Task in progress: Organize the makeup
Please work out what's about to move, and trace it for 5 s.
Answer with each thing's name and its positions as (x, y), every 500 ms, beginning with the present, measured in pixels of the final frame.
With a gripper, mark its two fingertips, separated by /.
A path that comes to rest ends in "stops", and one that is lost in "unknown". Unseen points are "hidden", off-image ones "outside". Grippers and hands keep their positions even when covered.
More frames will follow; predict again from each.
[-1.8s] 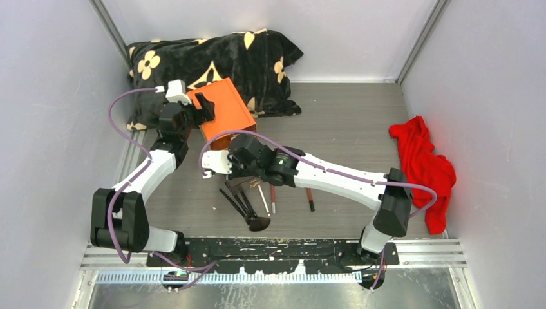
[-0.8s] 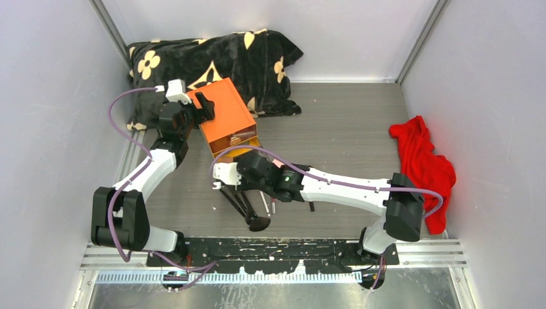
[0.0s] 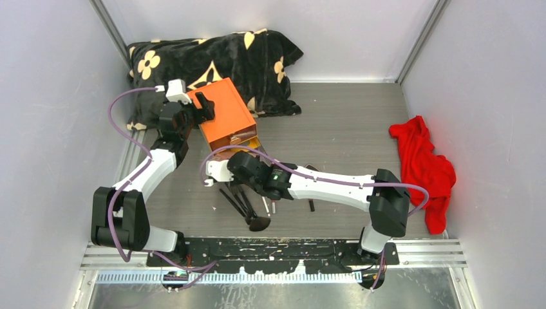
robot's right gripper: (245, 162)/(245, 158) (244, 161)/(244, 158) (248, 165)/(249, 145) (243, 169)/(245, 145) (244, 173)/(249, 151) (243, 186)/(255, 172) (253, 166)/(265, 164) (260, 172)/(268, 175) (251, 179)/(258, 185) (250, 177)/(255, 183) (252, 179)/(254, 180)

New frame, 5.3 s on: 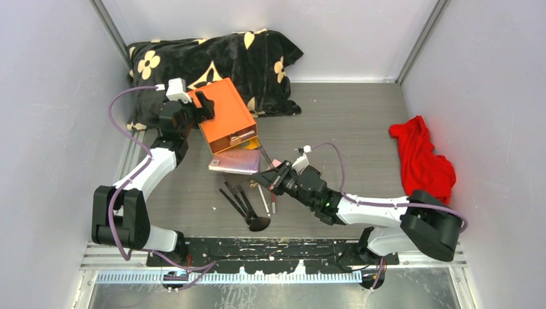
robot's right gripper: (253, 175)/(253, 175) (259, 166)/(265, 169) (254, 171)/(261, 177) (252, 179)/(259, 186) (251, 174)/(255, 180) (251, 175)/(253, 177) (251, 168)/(254, 171) (267, 160)/(269, 162) (256, 160)/(257, 162) (251, 150)/(259, 158) (262, 155)/(272, 161)

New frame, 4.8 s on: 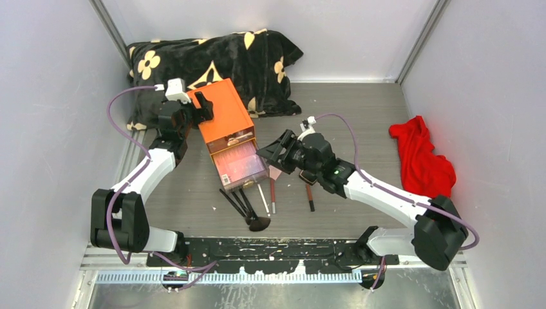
black square compact: (311, 174) (311, 174) (311, 174) (311, 174) (311, 174) (311, 174) (308, 173) (291, 167) (270, 159) (251, 156) (248, 164)
robot's right gripper: (257, 153)/(267, 161) (273, 155)/(288, 156) (303, 169)/(326, 170) (300, 174)/(324, 176) (298, 168)/(321, 175) (300, 168)/(322, 177) (304, 167)/(318, 173) (303, 163)/(320, 167) (275, 128)/(293, 129) (239, 150)/(258, 144) (236, 162)/(253, 155)

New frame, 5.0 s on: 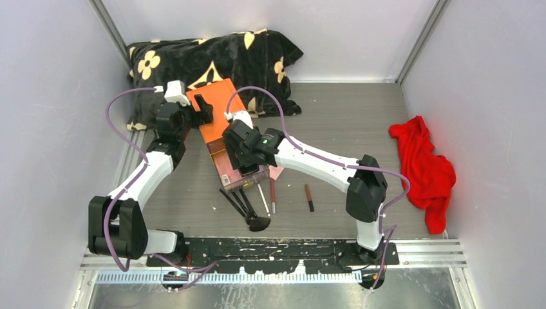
robot's right gripper: (236, 162)/(254, 155) (235, 159)/(252, 152) (232, 160)/(254, 150) (237, 155)/(262, 144) (269, 147)/(296, 138) (290, 162)/(314, 157) (281, 179)/(301, 167) (275, 173)/(291, 160) (273, 173)/(288, 160) stops

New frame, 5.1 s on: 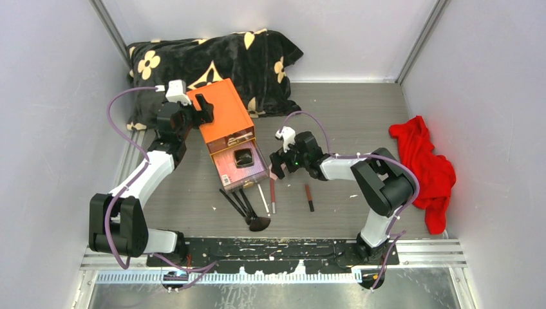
robot's right gripper: (272, 170)/(287, 157) (273, 178)/(286, 162) (271, 173)/(284, 158) (268, 170)/(284, 157) (271, 166)/(290, 158) (276, 165)/(297, 160) (270, 176)/(291, 169) (267, 170)/(289, 165) (272, 167)/(288, 164) (280, 156)/(300, 150) (241, 145)/(261, 135)

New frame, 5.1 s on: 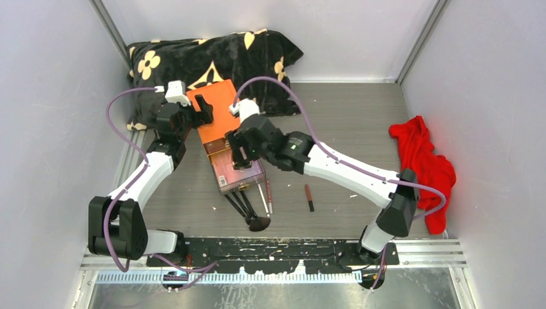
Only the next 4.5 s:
clear drawer with gold knob: (237, 167) (237, 167) (237, 167) (237, 167) (237, 167) (237, 167) (237, 165) (233, 156) (229, 147) (229, 147)
robot's right gripper: (236, 152)/(255, 140) (231, 170)/(249, 159) (230, 177)/(249, 165) (232, 172)/(254, 157) (256, 182)/(264, 177) (260, 189)/(262, 188) (255, 181)/(257, 181) (247, 168)/(249, 167) (243, 151)/(245, 150) (243, 157)/(255, 151)

